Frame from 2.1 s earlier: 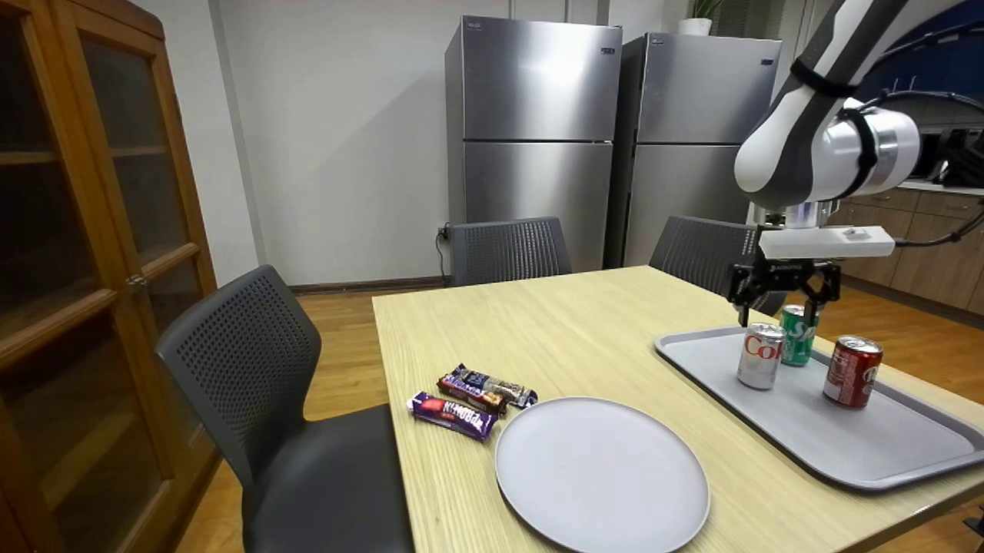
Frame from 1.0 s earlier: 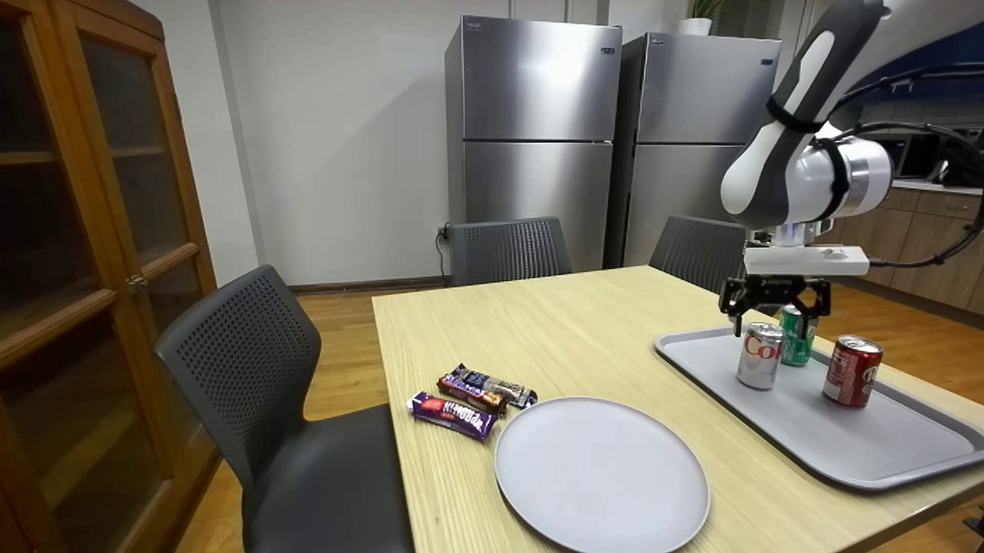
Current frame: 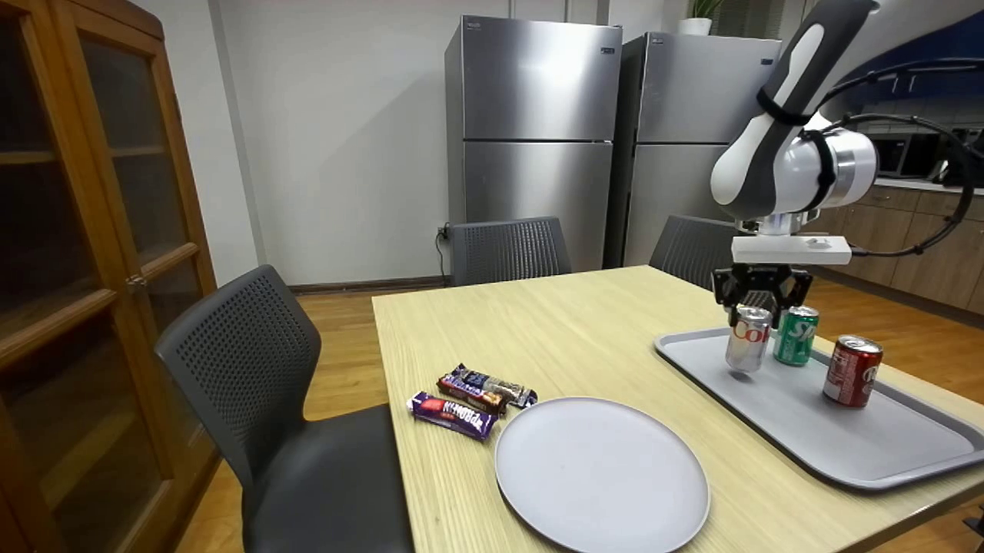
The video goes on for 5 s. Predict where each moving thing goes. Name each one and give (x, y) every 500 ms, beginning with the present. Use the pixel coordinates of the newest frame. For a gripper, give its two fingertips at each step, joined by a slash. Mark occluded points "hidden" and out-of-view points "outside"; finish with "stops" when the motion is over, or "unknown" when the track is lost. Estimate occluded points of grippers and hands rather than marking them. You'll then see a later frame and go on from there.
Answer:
silver Diet Coke can: (747, 339) (723, 324) (680, 320) (636, 344) (592, 369) (550, 393) (540, 411) (540, 421) (547, 425) stops
gripper: (772, 326)/(735, 326) (749, 311)/(712, 310) (703, 304)/(667, 306) (637, 316)/(599, 321) (588, 339)/(549, 347) (572, 367)/(532, 378) (559, 384)/(521, 397) (561, 385)/(513, 403) (575, 349)/(521, 367) (624, 309)/(573, 323) (700, 295)/(646, 304)

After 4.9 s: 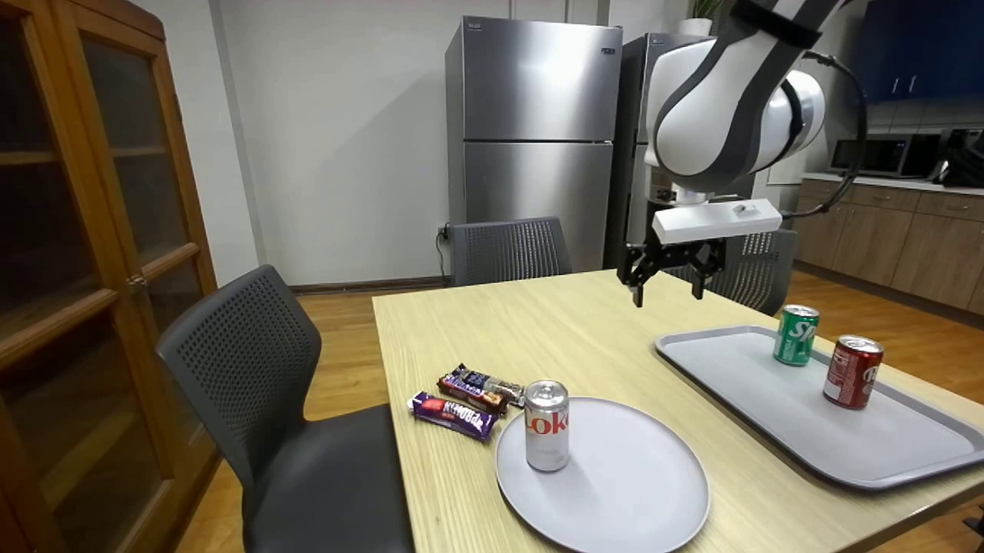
red Coca-Cola can: (852, 372) (852, 372) (852, 372) (852, 372) (852, 372) (852, 372) (852, 372) (851, 371) (841, 357) (814, 332) (772, 316)
gripper: (690, 296)/(637, 306) (768, 292)/(710, 298) (849, 297)/(782, 299) (899, 307)/(826, 305) (909, 329)/(833, 323) (904, 342)/(829, 334) (898, 352)/(825, 344) (885, 357)/(828, 351) (872, 347)/(825, 342) (843, 314)/(799, 314) (801, 297)/(760, 299)

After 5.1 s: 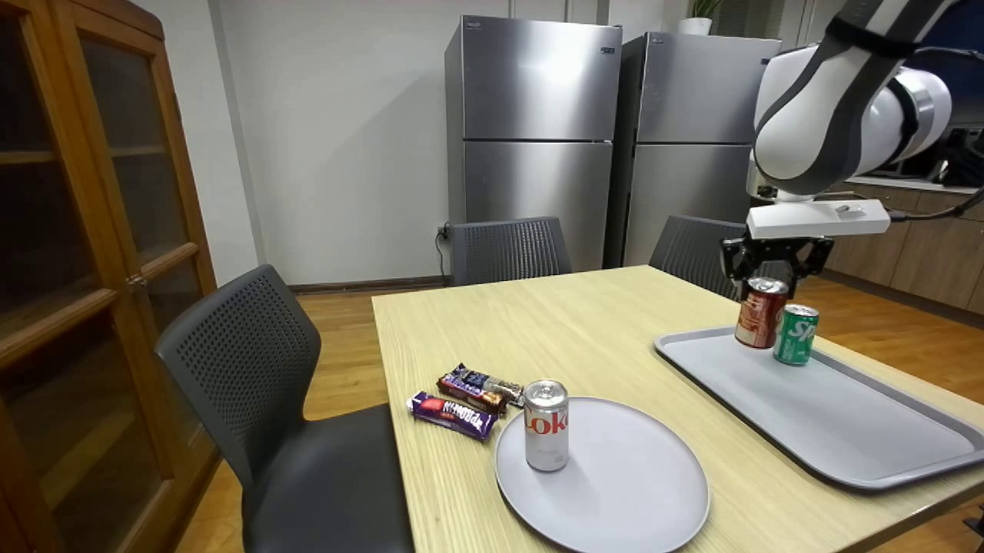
red Coca-Cola can: (760, 313) (699, 321) (645, 344) (626, 369) (619, 385) (608, 391) (604, 395) stops
gripper: (786, 295)/(745, 298) (722, 302)/(682, 305) (666, 321)/(624, 327) (648, 344)/(605, 351) (641, 362)/(598, 369) (627, 369)/(586, 375) (629, 360)/(572, 369) (642, 321)/(584, 327) (691, 295)/(633, 299) (758, 287)/(698, 289) (815, 286)/(752, 285)

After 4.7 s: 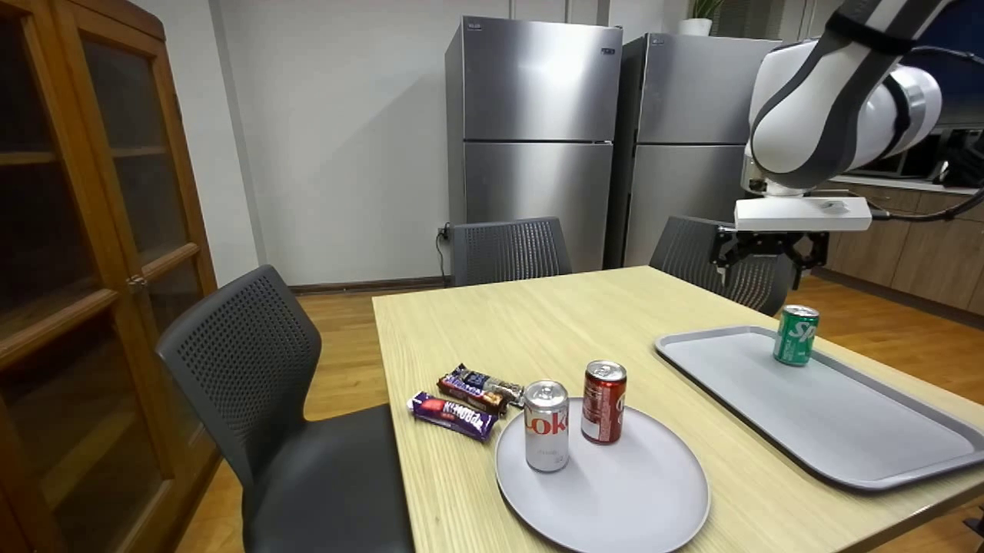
green Sprite can: (795, 335) (795, 335) (795, 335) (795, 335) (795, 335) (793, 335) (789, 334) (786, 330) (777, 319) (766, 313) (748, 318)
gripper: (788, 285)/(727, 286) (830, 288)/(766, 285) (847, 300)/(782, 293) (846, 308)/(783, 300) (839, 315)/(779, 308) (830, 320)/(773, 313) (818, 323)/(772, 319) (810, 322)/(773, 318) (802, 309)/(766, 305) (789, 303)/(751, 300) (771, 305)/(730, 306)

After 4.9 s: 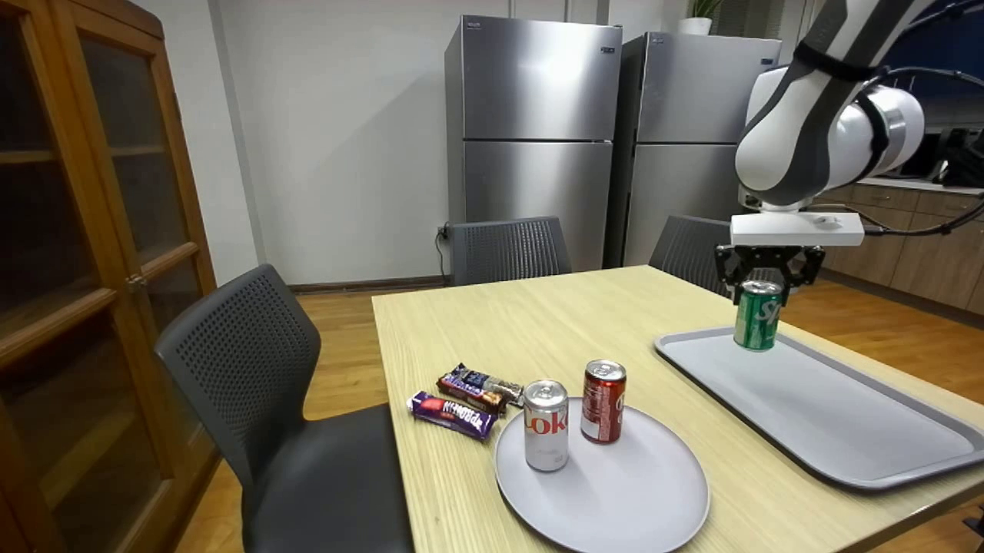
green Sprite can: (758, 315) (720, 330) (684, 370) (665, 401) (654, 416) (649, 424) (641, 425) (637, 434) (633, 442) (635, 458) (635, 458)
gripper: (779, 303)/(739, 303) (742, 314)/(698, 315) (708, 351)/(658, 351) (686, 384)/(632, 384) (683, 398)/(628, 399) (674, 400)/(621, 402) (664, 403)/(613, 404) (660, 413)/(610, 413) (657, 422)/(608, 422) (662, 417)/(596, 418) (657, 376)/(584, 377)

